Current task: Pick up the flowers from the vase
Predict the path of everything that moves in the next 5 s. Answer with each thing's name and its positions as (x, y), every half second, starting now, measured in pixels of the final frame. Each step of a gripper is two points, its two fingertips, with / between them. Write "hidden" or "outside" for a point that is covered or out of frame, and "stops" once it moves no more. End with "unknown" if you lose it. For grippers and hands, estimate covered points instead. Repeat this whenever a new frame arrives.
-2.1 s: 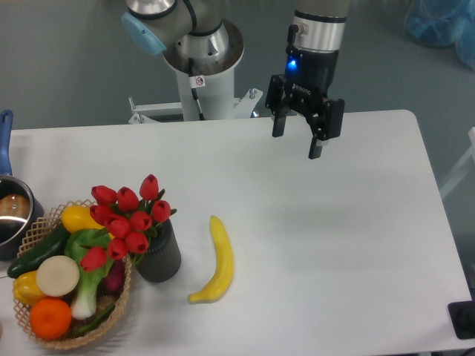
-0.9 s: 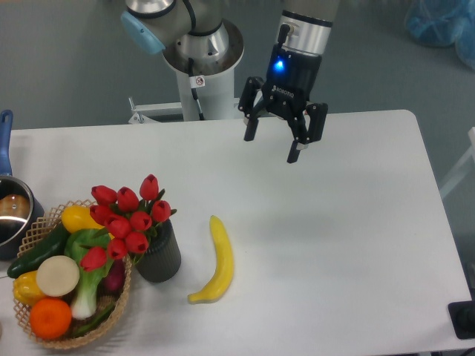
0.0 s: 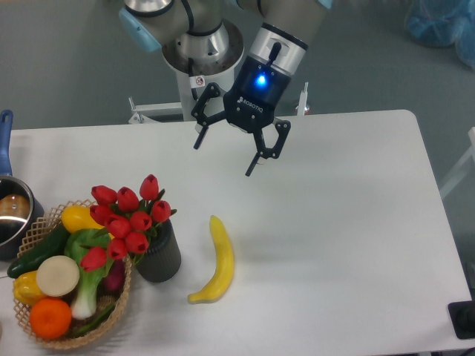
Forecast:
gripper: (243, 174)/(196, 149) (237, 178)/(189, 152) (231, 186)/(186, 158) (204, 191)/(169, 160) (193, 201)/(159, 166) (196, 218)/(165, 183) (180, 233)/(153, 195) (168, 248)/(144, 208) (147, 249)/(125, 207) (143, 246)/(126, 213) (140, 244)/(125, 215)

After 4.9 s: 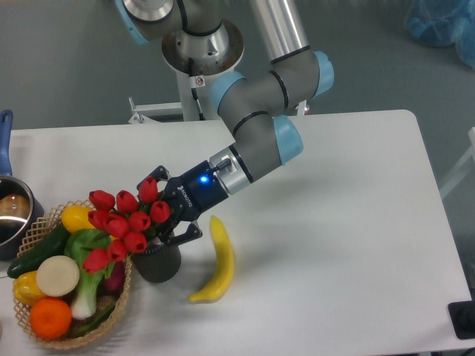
red tulip bouquet: (128, 225) (126, 224) (122, 219) (116, 210) (109, 190) (101, 168) (91, 149) (86, 135) (91, 120) (141, 124) (207, 140)
gripper: (141, 244)/(126, 215) (136, 241)/(124, 216) (134, 239)/(123, 218) (127, 230)/(116, 208) (123, 209)/(110, 185) (116, 185)/(103, 161) (104, 165)/(92, 139) (98, 149)/(85, 122) (90, 128)/(76, 100) (153, 134)/(135, 107) (228, 154)/(208, 130)

